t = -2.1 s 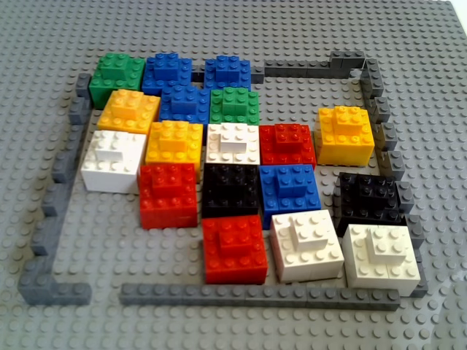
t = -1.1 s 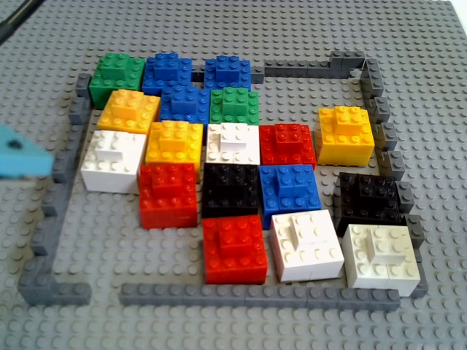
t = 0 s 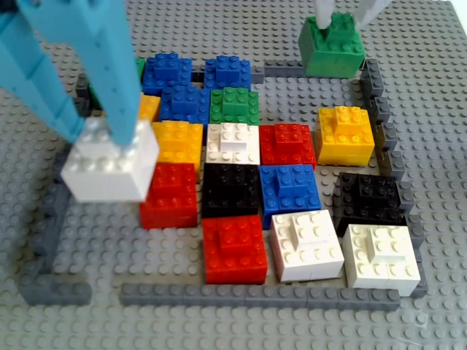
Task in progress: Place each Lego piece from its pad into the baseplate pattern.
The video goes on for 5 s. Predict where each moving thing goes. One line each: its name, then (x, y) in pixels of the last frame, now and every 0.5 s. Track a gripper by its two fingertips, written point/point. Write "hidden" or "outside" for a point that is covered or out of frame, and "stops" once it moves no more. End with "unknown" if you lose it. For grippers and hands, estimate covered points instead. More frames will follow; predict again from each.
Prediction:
white Lego block: (111, 161) (151, 214) (163, 231) (157, 236) (154, 246) stops
green Lego block: (331, 47) (321, 84) (305, 96) (291, 99) (290, 107) (288, 113) stops
yellow Lego block: (344, 136) (346, 141) (349, 148) stops
left gripper: (76, 139)/(123, 143) (121, 194)/(166, 200) (136, 212)/(180, 218) (131, 217)/(175, 224) (137, 213)/(181, 219) (134, 212)/(177, 217) (27, 279)/(36, 285) outside outside outside outside
right gripper: (323, 27)/(357, 27) (311, 68)/(344, 67) (296, 80)/(328, 81) (282, 82)/(314, 85) (282, 91)/(314, 93) (265, 83)/(319, 86) (312, 16)/(365, 35) outside outside outside outside

